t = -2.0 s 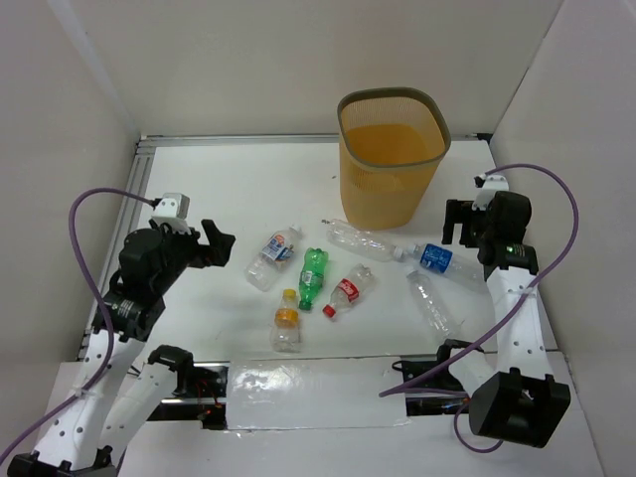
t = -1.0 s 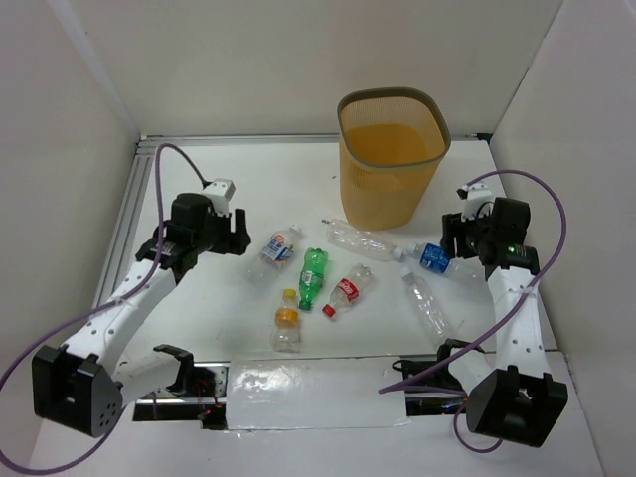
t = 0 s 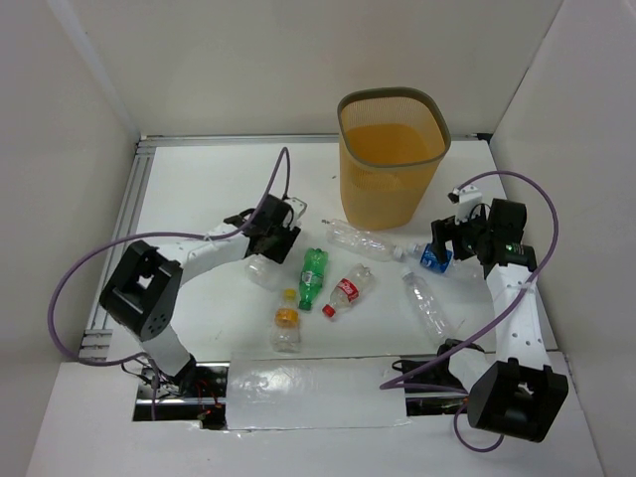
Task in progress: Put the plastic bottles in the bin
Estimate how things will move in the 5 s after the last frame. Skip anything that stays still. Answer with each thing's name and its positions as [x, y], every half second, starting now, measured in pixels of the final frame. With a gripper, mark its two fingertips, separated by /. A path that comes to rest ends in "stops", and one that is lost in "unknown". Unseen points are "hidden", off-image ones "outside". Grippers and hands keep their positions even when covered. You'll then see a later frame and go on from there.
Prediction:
clear bottle with blue and orange label: [274, 257] [317, 140] [367, 102] [387, 144] [381, 177] [380, 186] [380, 186] [380, 186] hidden hidden hidden
clear bottle with blue label: [449, 264] [449, 264] [449, 264] [449, 264] [449, 264] [447, 263] [440, 235] [422, 137] [380, 144] [369, 172] [368, 172]
small bottle with orange label and yellow cap: [286, 321] [286, 321] [286, 321] [286, 321] [286, 321] [286, 321] [286, 321] [286, 321] [286, 321] [292, 310] [316, 264]
robot's left gripper: [267, 245]/[283, 254] [301, 124]/[322, 136] [372, 96]/[390, 103] [377, 90]/[408, 100] [292, 154]/[327, 169] [262, 277]/[294, 287] [265, 295]/[298, 304] [264, 301]/[297, 308] [260, 310]/[294, 316] [270, 317]/[295, 322] [301, 281]/[323, 287]
robot's right gripper: [431, 247]/[459, 236] [437, 247]/[446, 241] [432, 250]/[448, 241] [428, 261]/[452, 239] [433, 271]/[451, 248] [437, 271]/[446, 255] [433, 246]/[438, 223] [408, 140]/[421, 113] [359, 127]/[381, 95] [411, 127]/[435, 106] [440, 188]/[441, 187]

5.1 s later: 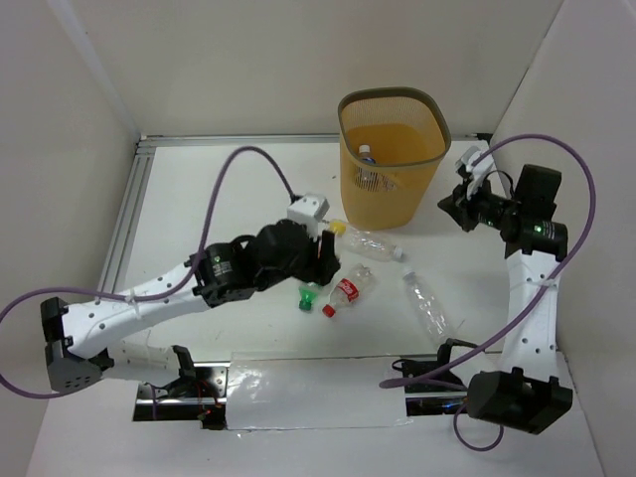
small bottle with orange label and yellow cap: [321, 255] [385, 133] [384, 159] [390, 163] [391, 163] stops
clear bottle with blue-white cap: [427, 305] [432, 305] [429, 303] [428, 305] [432, 296] [440, 278] [401, 190] [377, 137] [377, 153] [392, 161] [392, 161]
green bottle: [312, 277] [312, 277] [312, 277] [312, 277] [312, 277] [312, 277] [312, 277] [312, 277] [312, 277] [312, 274] [325, 233]
robot's left gripper: [317, 255]/[340, 264] [376, 127]/[399, 136] [374, 99]/[410, 107] [326, 125]/[366, 139] [263, 257]/[297, 268] [269, 271]/[302, 282] [278, 279]/[311, 290] [285, 277]/[317, 288] [298, 271]/[329, 282] [302, 267]/[323, 274] [312, 223]/[336, 233]
robot's right gripper: [439, 203]/[440, 202] [425, 266]/[443, 238] [425, 283]/[444, 256] [417, 296]/[434, 272] [412, 295]/[428, 280] [414, 274]/[423, 254] [366, 190]/[369, 161] [364, 78]/[384, 49] [382, 106]/[410, 80] [422, 187]/[426, 180] [408, 266]/[419, 235]

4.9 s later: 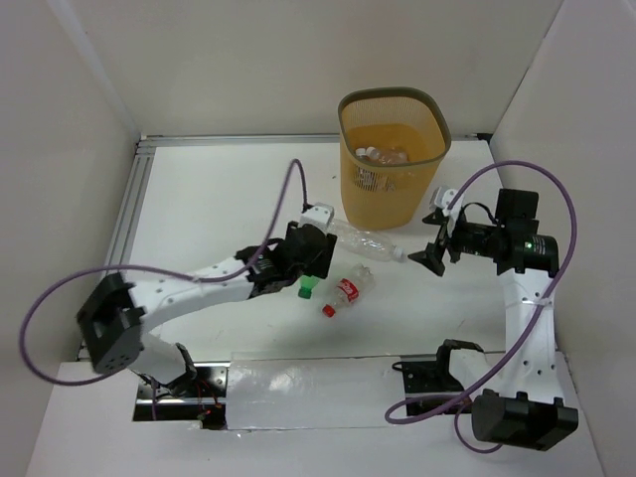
green bottle: [313, 265] [368, 117] [380, 160] [379, 173] [378, 178] stops
cola bottle with red label and cap: [349, 290] [349, 290] [349, 290] [349, 290] [349, 290] [331, 261] [334, 155] [361, 148] [362, 153] stops
robot's left gripper: [305, 250]/[328, 258] [357, 107]/[383, 118] [372, 110]/[404, 117] [319, 133]/[355, 144] [244, 281]/[274, 283] [254, 289]/[285, 287] [261, 281]/[291, 280] [271, 284]/[300, 285] [271, 285]/[300, 287] stops
robot's right gripper: [408, 254]/[422, 221] [403, 268]/[404, 267] [394, 281]/[403, 251] [374, 299]/[366, 265] [361, 302]/[345, 275] [351, 288]/[340, 267] [322, 171]/[330, 140] [369, 143]/[393, 113] [389, 194]/[393, 181] [394, 278]/[403, 245] [390, 269]/[400, 238]

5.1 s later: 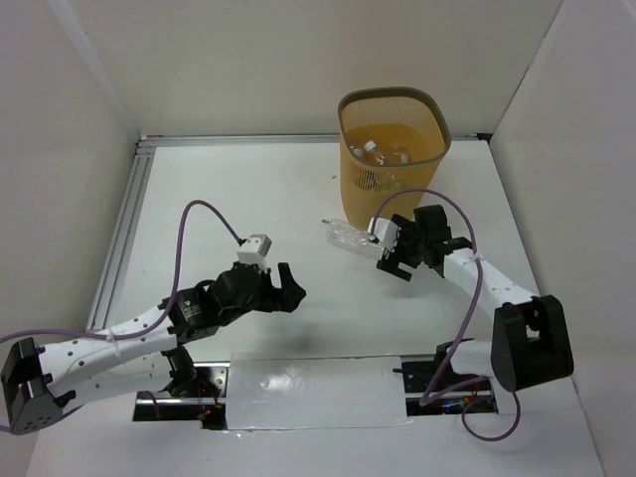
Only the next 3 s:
clear bottle with white cap: [364, 241] [364, 241] [348, 224] [342, 156] [374, 94] [364, 136] [364, 136]
robot's left gripper: [275, 288]/[304, 291] [275, 287]/[305, 290] [273, 287]/[303, 290] [283, 277]/[310, 287] [285, 279]/[311, 288] [286, 280]/[312, 290] [291, 277]/[318, 288]
robot's right gripper: [390, 268]/[400, 237] [387, 269]/[394, 245] [385, 261]/[386, 249] [370, 182]/[375, 166] [392, 136]/[408, 118] [406, 125]/[439, 102] [422, 204]/[458, 192]

